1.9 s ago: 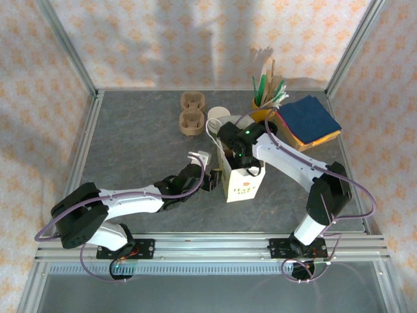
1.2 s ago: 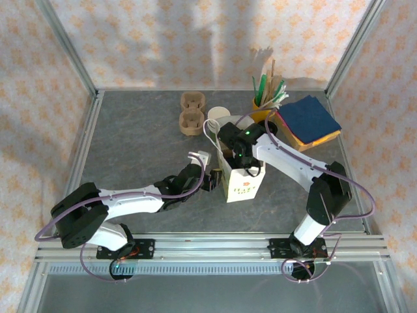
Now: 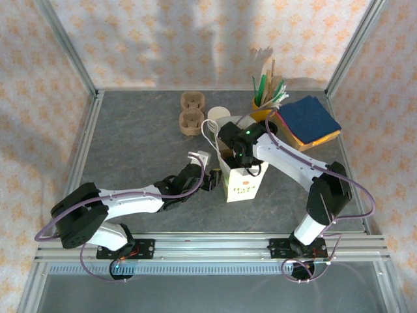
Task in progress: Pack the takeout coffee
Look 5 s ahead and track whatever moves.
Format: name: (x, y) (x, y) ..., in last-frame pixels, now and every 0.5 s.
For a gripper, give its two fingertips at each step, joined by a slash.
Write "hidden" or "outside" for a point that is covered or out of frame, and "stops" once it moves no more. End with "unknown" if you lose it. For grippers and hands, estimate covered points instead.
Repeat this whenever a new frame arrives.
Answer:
robot's right gripper: (230, 177)/(251, 173) (230, 177)/(252, 173) (230, 176)/(252, 172) (230, 176)/(253, 172) (231, 175)/(253, 171) (231, 175)/(253, 171) (230, 171)/(252, 167) (228, 166)/(250, 163) (226, 160)/(247, 158) (223, 147)/(245, 147) (225, 124)/(247, 125)

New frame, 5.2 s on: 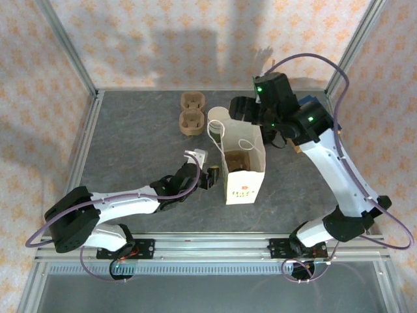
brown paper-wrapped straw: hidden (266, 104) (266, 104) hidden hidden (265, 104) (265, 100) (267, 96) (267, 128) (262, 126) (252, 132)
robot's left gripper: (201, 163)/(216, 167) (192, 160)/(209, 164) (173, 156)/(194, 157) (172, 155)/(192, 155) (173, 156)/(193, 157) (171, 158)/(192, 158) stops
robot's right gripper: (235, 107)/(257, 110) (274, 83)/(294, 91) (263, 94)/(280, 99) (261, 99)/(272, 101) (264, 100)/(270, 101) (271, 98)/(271, 98) (297, 74)/(297, 74) (293, 95)/(293, 95) (291, 121)/(291, 121) (282, 116)/(282, 116) (267, 119)/(267, 119)

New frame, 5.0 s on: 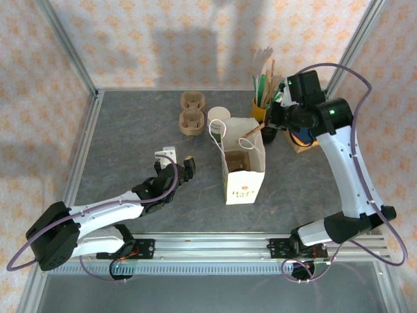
brown paper-wrapped straw: (252, 132) (241, 153) (245, 152) stops
navy blue napkin: (308, 119) (308, 119) (308, 119) (308, 119) (308, 119) (308, 119) (308, 119) (308, 120) (308, 120) (308, 118) (309, 111)
robot's left gripper: (169, 159)/(188, 157) (165, 159)/(185, 157) (165, 158)/(185, 156) (164, 158)/(184, 156) (158, 156)/(179, 153) (154, 156)/(175, 153) (154, 153)/(176, 152) stops
robot's right gripper: (267, 119)/(267, 119) (241, 114)/(254, 116) (277, 85)/(292, 91) (314, 100)/(327, 108) (306, 109)/(321, 118) (300, 118)/(314, 127) (299, 113)/(314, 122) (298, 116)/(312, 124) (300, 119)/(310, 125) (302, 116)/(307, 119) (305, 113)/(305, 113)

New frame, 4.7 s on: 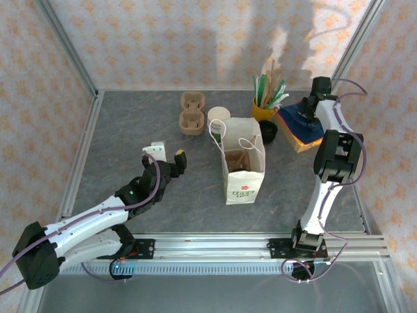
navy blue napkin: (308, 117) (309, 106) (301, 89) (293, 72) (253, 96) (242, 125) (240, 134) (241, 144) (241, 151) (238, 153) (237, 155)
robot's right gripper: (303, 113)/(306, 115) (307, 108)/(307, 108) (315, 87)/(315, 87) (294, 80)/(294, 80) (255, 105)/(255, 105) (243, 130)/(243, 130) (242, 140)/(242, 140) (239, 148)/(239, 148) (241, 156)/(241, 156) (230, 141)/(243, 142) (252, 100)/(266, 104)

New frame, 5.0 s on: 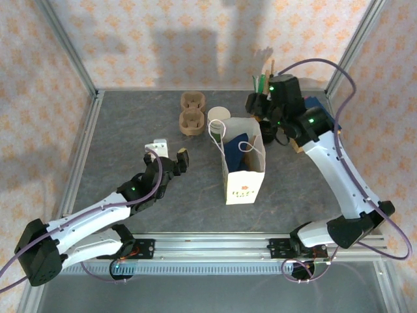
navy blue napkin: (309, 121) (309, 121) (309, 121) (309, 121) (309, 121) (309, 121) (308, 118) (308, 115) (309, 96) (299, 87) (255, 112)
robot's right gripper: (251, 101)/(265, 104) (304, 97)/(321, 107) (314, 105)/(329, 117) (307, 113)/(321, 124) (305, 111)/(318, 121) (305, 119)/(316, 126) (305, 119)/(309, 122) (306, 112)/(307, 112) (319, 92)/(319, 92) (310, 83)/(310, 83) (261, 112)/(261, 112)

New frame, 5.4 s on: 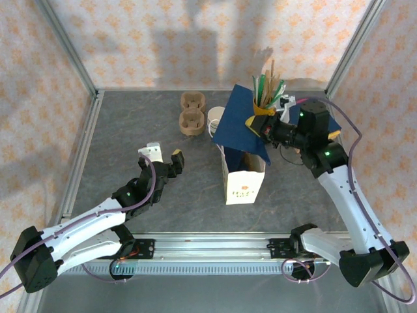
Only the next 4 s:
navy blue napkin: (240, 125) (234, 137) (234, 144) (237, 149) stops
robot's left gripper: (154, 153)/(176, 151) (155, 153)/(177, 151) (155, 153)/(178, 151) (155, 153)/(178, 151) (155, 153)/(178, 150) (146, 144)/(171, 139) (108, 138)/(132, 126) (98, 157)/(119, 144) (109, 153)/(131, 144)
robot's right gripper: (247, 123)/(247, 123) (241, 134)/(241, 134) (235, 145)/(235, 145) (241, 152)/(241, 152) (233, 131)/(242, 133) (274, 97)/(292, 105) (293, 126)/(316, 138) (291, 146)/(312, 156) (284, 146)/(306, 152)

